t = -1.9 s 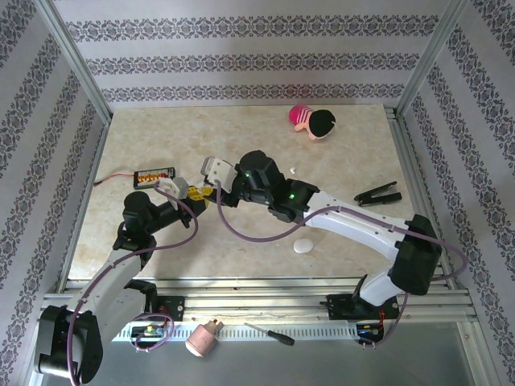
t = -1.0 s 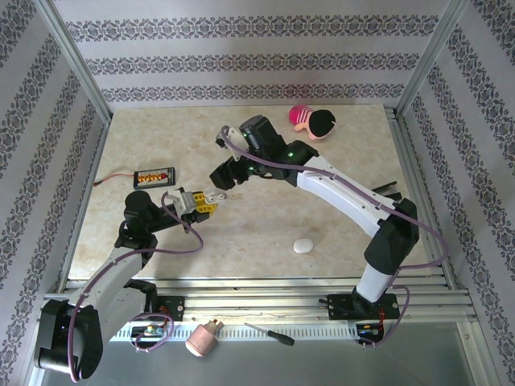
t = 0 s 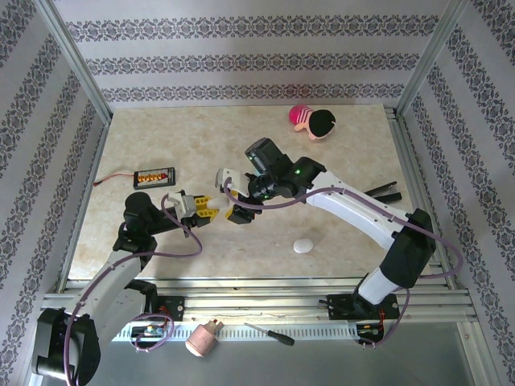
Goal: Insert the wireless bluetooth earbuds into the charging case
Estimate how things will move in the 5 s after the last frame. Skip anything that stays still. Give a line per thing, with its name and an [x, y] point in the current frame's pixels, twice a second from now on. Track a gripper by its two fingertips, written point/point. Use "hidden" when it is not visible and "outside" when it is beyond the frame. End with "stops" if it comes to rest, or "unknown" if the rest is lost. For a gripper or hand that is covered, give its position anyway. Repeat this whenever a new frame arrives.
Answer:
white rectangular charging case: [218, 203] [223, 194] [229, 184] [234, 175] hidden [231, 178] stops
robot's left gripper: [216, 204]/[217, 209] [216, 204]/[217, 210] [199, 187]/[217, 214] [206, 194]/[223, 219] [208, 194]/[225, 219] [238, 201]/[248, 230] [254, 214]/[261, 243] [250, 215]/[258, 243] [246, 215]/[256, 243] [242, 212]/[254, 240] [236, 204]/[251, 230]
robot's right gripper: [227, 215]/[229, 196] [223, 210]/[223, 204] [242, 189]/[245, 185] [236, 183]/[241, 181] [228, 183]/[241, 181] [260, 192]/[279, 176] [293, 237]/[302, 208] [307, 255]/[309, 230] [306, 252]/[307, 237] [301, 246]/[302, 235] [282, 215]/[288, 208]

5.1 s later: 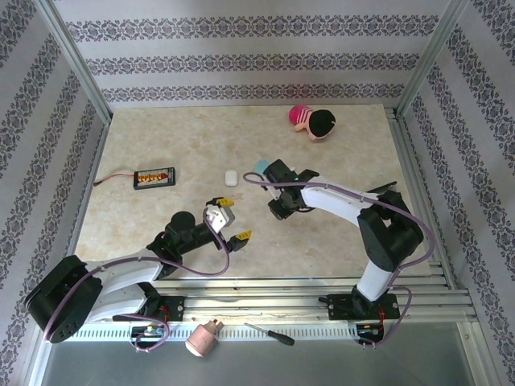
white oval charging case: hidden hidden hidden [262, 219] [262, 219] hidden hidden hidden hidden hidden [288, 217]
robot's left gripper: [234, 204]/[250, 230] [230, 208]/[246, 233] [225, 206]/[244, 229] [222, 202]/[244, 219] [237, 206]/[264, 214] [247, 215]/[271, 218] [251, 216]/[268, 218] [253, 219]/[267, 221] [255, 220]/[265, 222] [273, 216]/[279, 225] [283, 217]/[287, 226]
robot's right gripper: [279, 211]/[286, 206] [271, 219]/[282, 220] [261, 211]/[278, 216] [256, 209]/[273, 215] [306, 197]/[325, 204] [318, 206]/[337, 213] [320, 207]/[339, 214] [319, 208]/[337, 215] [315, 206]/[336, 215] [304, 201]/[315, 213] [294, 207]/[298, 216]

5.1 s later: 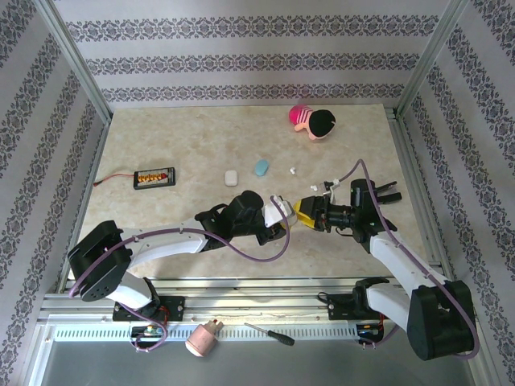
white oval charging case: [288, 217] [289, 216] [291, 215] [291, 215] [291, 215] [291, 207] [290, 188] [289, 176] [290, 175] [291, 174] [277, 174]
robot's left gripper: [284, 216]/[288, 226] [285, 213]/[290, 223] [286, 212]/[291, 221] [286, 211]/[291, 221] [286, 211]/[291, 221] [278, 202]/[291, 225] [273, 186]/[285, 204] [282, 173]/[290, 187] [284, 173]/[290, 185] [286, 173]/[291, 182] [269, 175]/[273, 182]
robot's right gripper: [293, 208]/[296, 215] [291, 209]/[294, 215] [289, 210]/[292, 217] [290, 210]/[292, 215] [292, 210]/[294, 214] [295, 204]/[295, 207] [297, 180]/[295, 184] [295, 173]/[293, 177] [295, 172]/[293, 176] [297, 167]/[292, 178] [299, 163]/[300, 171]

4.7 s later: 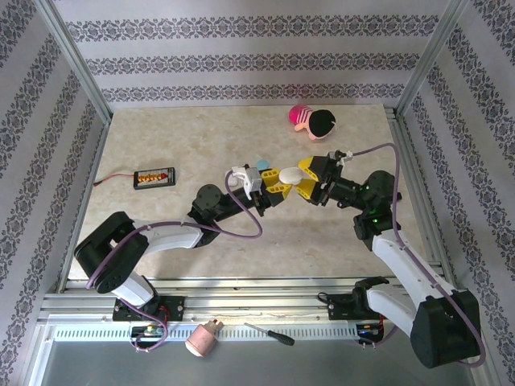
white oval charging case: [291, 175] [267, 174] [266, 182] [267, 182] [267, 182] [263, 178] [256, 176] [254, 178] [251, 180] stops
robot's left gripper: [284, 175]/[289, 183] [261, 174]/[265, 182] [262, 182]/[263, 189] [263, 183]/[264, 190] [263, 185]/[264, 192] [258, 182]/[260, 189] [250, 180]/[252, 187] [249, 182]/[251, 190] [246, 184]/[249, 191] stops
robot's right gripper: [299, 164]/[294, 180] [293, 171]/[303, 167] [271, 192]/[283, 176] [272, 184]/[286, 169] [274, 172]/[290, 160] [283, 169]/[298, 152] [311, 158]/[330, 161] [311, 183]/[325, 188] [294, 162]/[305, 163] [288, 164]/[295, 163] [290, 169]/[296, 168]

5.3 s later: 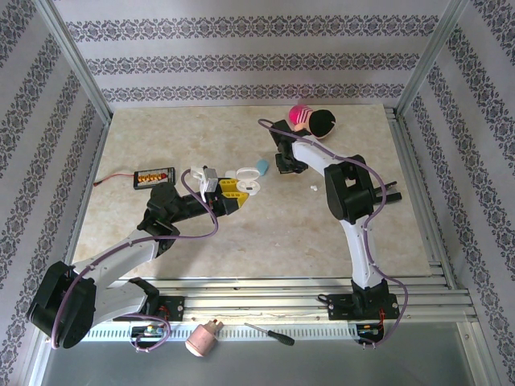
white oval charging case: [248, 182] [246, 182] [242, 183] [240, 185] [238, 188] [238, 188] [238, 188] [239, 188] [239, 188] [238, 181] [238, 170]
robot's left gripper: [243, 186]/[246, 193] [241, 186]/[244, 193] [239, 186]/[242, 193] [233, 190]/[236, 198] [233, 193]/[236, 200] [233, 193]/[236, 200] [233, 193]/[236, 200] [233, 193]/[236, 200] [233, 193]/[236, 200] [233, 187]/[237, 194] [231, 174]/[236, 179]
robot's right gripper: [291, 169]/[295, 169] [296, 192]/[301, 191] [298, 212]/[304, 211] [298, 209]/[306, 207] [301, 212]/[306, 210] [302, 213]/[307, 211] [302, 211]/[307, 209] [304, 209]/[309, 207] [305, 208]/[308, 206] [306, 192]/[311, 192] [294, 174]/[299, 174]

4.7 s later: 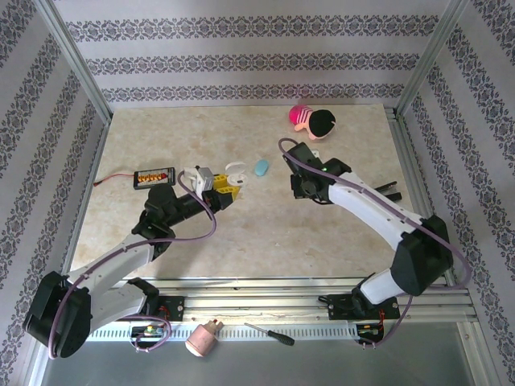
white oval charging case: [237, 175] [238, 166] [236, 164] [234, 161] [233, 160] [233, 161] [233, 161] [232, 162] stops
robot's left gripper: [232, 180]/[237, 186] [233, 172]/[238, 178] [233, 170]/[238, 176] [230, 167]/[235, 173] [228, 165]/[234, 171] [229, 166]/[234, 172] [229, 166]/[234, 172] [226, 167]/[232, 173] [225, 168]/[231, 175] stops
robot's right gripper: [305, 186]/[309, 186] [277, 167]/[282, 167] [238, 158]/[242, 158] [231, 161]/[234, 160] [230, 164]/[233, 163] [228, 165]/[233, 164] [227, 165]/[241, 163] [293, 166]/[309, 168] [314, 183]/[326, 188] [305, 179]/[316, 183] [306, 184]/[318, 187]

